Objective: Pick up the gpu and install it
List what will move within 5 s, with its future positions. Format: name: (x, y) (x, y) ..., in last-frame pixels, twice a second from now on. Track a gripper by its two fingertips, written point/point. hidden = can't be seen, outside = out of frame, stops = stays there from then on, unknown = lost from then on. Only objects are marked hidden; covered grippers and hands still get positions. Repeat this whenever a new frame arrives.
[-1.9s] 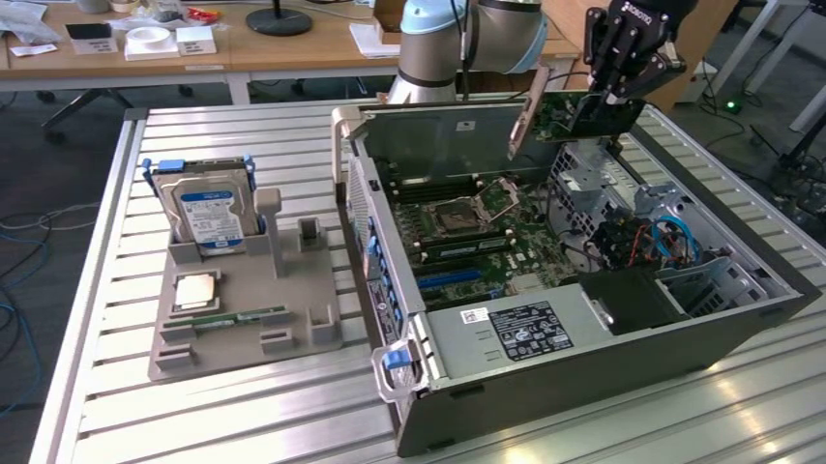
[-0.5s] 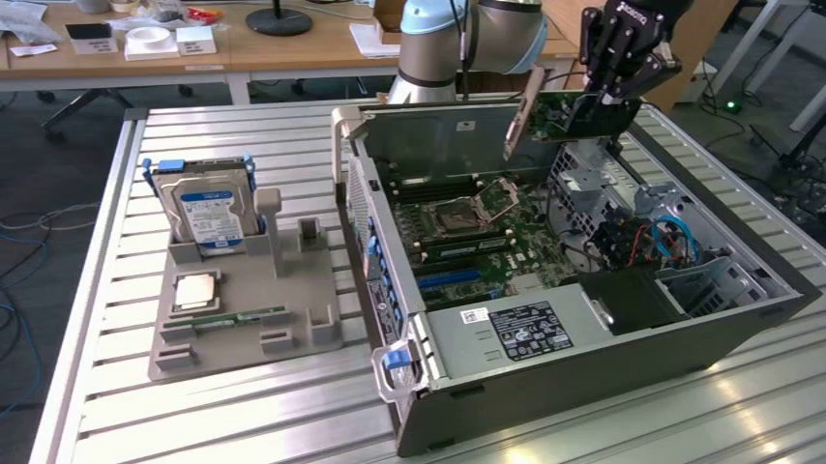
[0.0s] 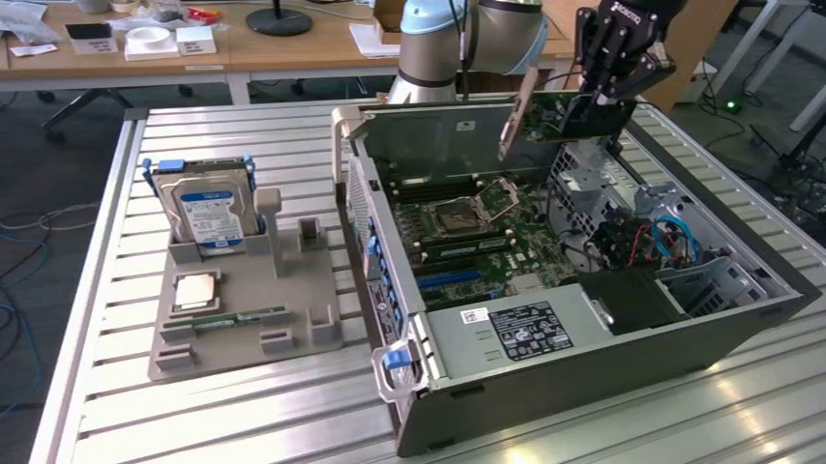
graphics card: (572, 116) (567, 116) (564, 116) (563, 116) (557, 117) (552, 117) (548, 118) (547, 119) stops
gripper: (582, 110)/(590, 118) (577, 110)/(585, 118) (574, 110)/(582, 118) (573, 110)/(580, 118) (567, 111)/(574, 119) (560, 111)/(567, 120) (557, 111)/(565, 120) (556, 112)/(563, 120) stops

